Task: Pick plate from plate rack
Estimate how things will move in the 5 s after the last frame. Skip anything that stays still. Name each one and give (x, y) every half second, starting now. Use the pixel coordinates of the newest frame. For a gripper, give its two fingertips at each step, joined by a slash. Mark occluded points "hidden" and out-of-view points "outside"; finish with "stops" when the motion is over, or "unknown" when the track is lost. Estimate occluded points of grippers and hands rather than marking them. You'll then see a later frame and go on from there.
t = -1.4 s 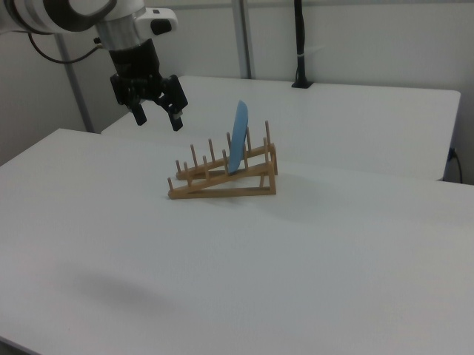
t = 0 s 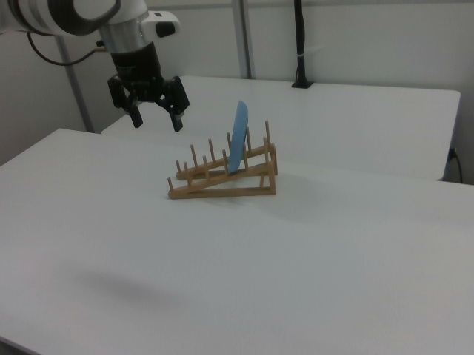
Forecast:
blue plate: (238, 138) (238, 138) (238, 138) (238, 138) (239, 138) (241, 138) (240, 125) (239, 110) (203, 130) (162, 154) (155, 193)
gripper: (178, 129)/(141, 126) (207, 99)/(171, 100) (236, 109)/(209, 105) (244, 131)/(227, 122) (251, 134)/(238, 125) (247, 134)/(241, 131) (242, 131)/(241, 130) (243, 120)/(241, 119) (230, 108)/(228, 107) (191, 139)/(188, 138) (189, 199)/(186, 199)

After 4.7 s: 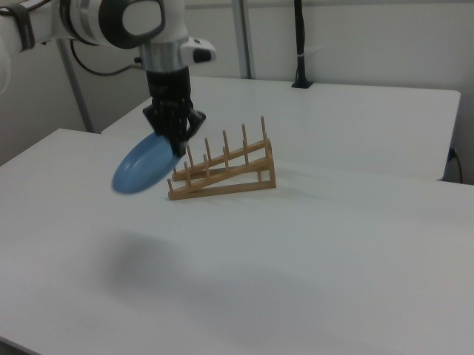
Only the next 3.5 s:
blue plate: (148, 162) (159, 210) (168, 251) (172, 254) stops
gripper: (181, 157)/(178, 156) (196, 221)/(192, 220) (203, 252)/(201, 251) (210, 258)/(201, 254) (226, 205)/(199, 191) (163, 134)/(139, 116) (147, 122)/(120, 104) (182, 123)/(149, 112)

